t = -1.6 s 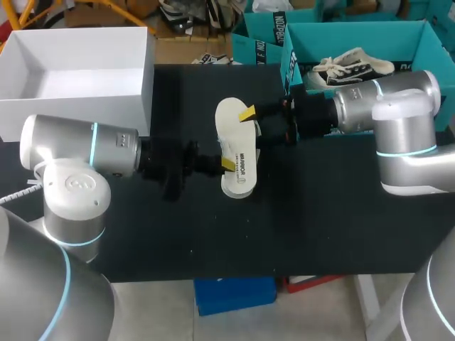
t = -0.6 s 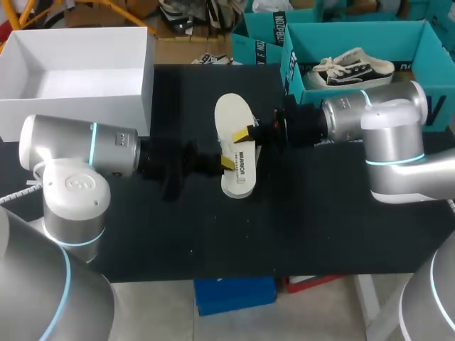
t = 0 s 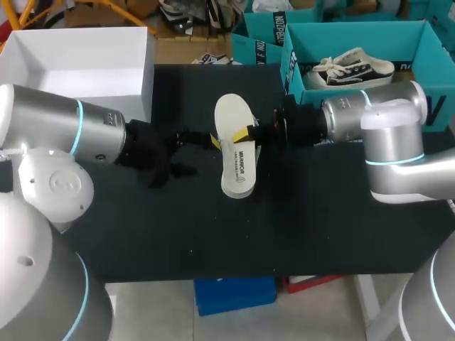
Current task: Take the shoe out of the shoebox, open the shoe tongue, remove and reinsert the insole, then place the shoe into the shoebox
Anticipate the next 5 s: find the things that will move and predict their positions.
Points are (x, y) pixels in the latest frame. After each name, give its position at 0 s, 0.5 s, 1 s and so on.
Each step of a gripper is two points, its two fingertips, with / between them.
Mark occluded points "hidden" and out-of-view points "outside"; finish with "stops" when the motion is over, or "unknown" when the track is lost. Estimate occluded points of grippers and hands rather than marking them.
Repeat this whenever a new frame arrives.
robot's left gripper: (219, 148)/(198, 170) (231, 132)/(199, 148) (244, 133)/(204, 138) (247, 134)/(204, 133) (257, 133)/(215, 132) (261, 127)/(219, 127) (251, 105)/(211, 106) (247, 87)/(209, 90) (241, 82)/(205, 85) (240, 76)/(204, 80) (244, 79)/(208, 83)

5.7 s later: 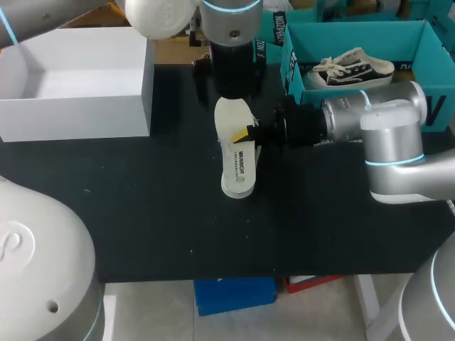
robot's left gripper: (251, 103)/(212, 107) (250, 119)/(209, 124) (251, 141)/(208, 146) (252, 150)/(209, 155) (240, 131)/(201, 144) (221, 134)/(186, 151) (216, 133)/(189, 154) (214, 134)/(190, 156) (205, 123)/(190, 152) (212, 121)/(203, 151) (218, 124)/(212, 155)

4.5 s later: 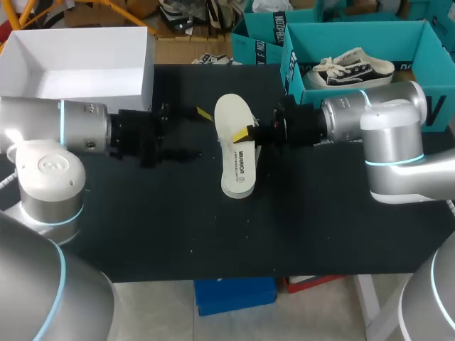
white insole: (236, 143) (236, 143) (236, 143) (236, 143) (236, 143) (236, 143) (236, 143) (236, 144) (230, 155) (205, 176) (187, 189)
robot's left gripper: (212, 121)/(203, 151) (218, 124)/(212, 155) (219, 123)/(213, 153) (212, 132)/(213, 155) (217, 127)/(220, 149) (228, 128)/(230, 143) (231, 133)/(232, 137) (231, 135)/(231, 136) (223, 147)/(223, 148) (196, 167)/(196, 168) (180, 179)/(179, 180)
robot's right gripper: (231, 140)/(232, 142) (231, 140)/(232, 142) (231, 140)/(232, 142) (231, 140)/(232, 142) (231, 140)/(232, 142) (231, 140)/(232, 142) (232, 141)/(232, 142) (231, 139)/(232, 143) (246, 127)/(255, 148) (276, 134)/(293, 160) (305, 146)/(325, 175)

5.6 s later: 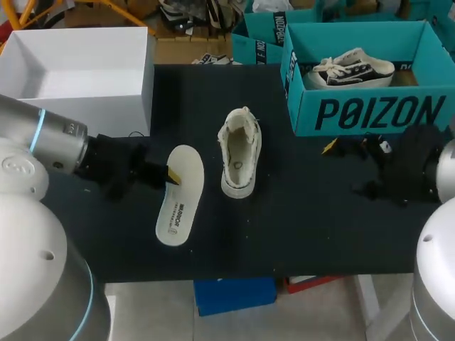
white insole: (181, 195) (198, 200) (213, 184) (223, 178) (226, 177) (226, 181) (228, 179) (229, 177) (232, 171) (235, 165) (236, 165)
robot's left gripper: (180, 182)/(179, 183) (198, 187)/(197, 188) (213, 173)/(212, 174) (225, 169)/(224, 170) (227, 169)/(226, 170) (227, 172)/(226, 173) (225, 172)/(224, 172) (228, 168)/(227, 169) (233, 159)/(231, 160) (237, 154)/(235, 155) (239, 150)/(231, 156)
robot's right gripper: (327, 152)/(349, 183) (319, 153)/(342, 185) (315, 153)/(338, 184) (321, 155)/(344, 186) stops

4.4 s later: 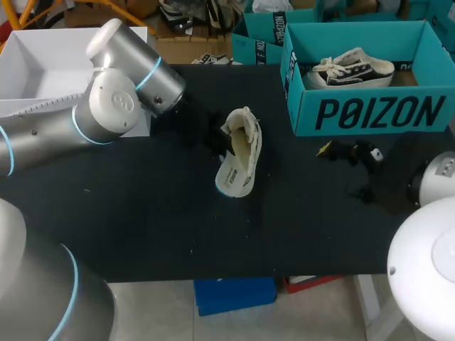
white insole: (235, 165) (236, 165) (236, 163) (236, 162) (236, 160) (237, 156) (238, 154) (238, 154) (239, 155) (240, 153) (241, 150)
robot's left gripper: (236, 154)/(235, 155) (241, 149)/(232, 155) (233, 161)/(226, 166) (228, 170)/(227, 171) (231, 165)/(230, 166) (233, 159)/(232, 159) (240, 154)/(233, 159) (233, 166)/(222, 173) (228, 172)/(225, 174) (229, 171)/(228, 171) (232, 165)/(231, 165)

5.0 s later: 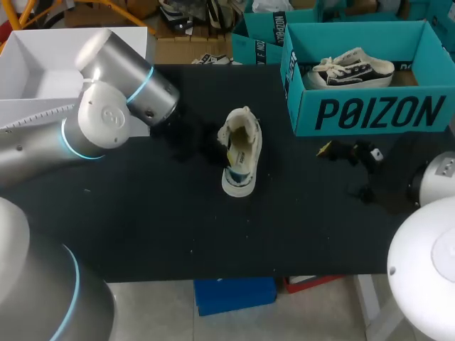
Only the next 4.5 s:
robot's left gripper: (232, 165)/(231, 165) (238, 167)/(233, 171) (236, 153)/(224, 160) (231, 167)/(231, 167) (234, 175)/(234, 175) (237, 167)/(237, 167) (242, 177)/(242, 177) (248, 182)/(248, 182) (248, 173)/(248, 173) (232, 134)/(232, 134)

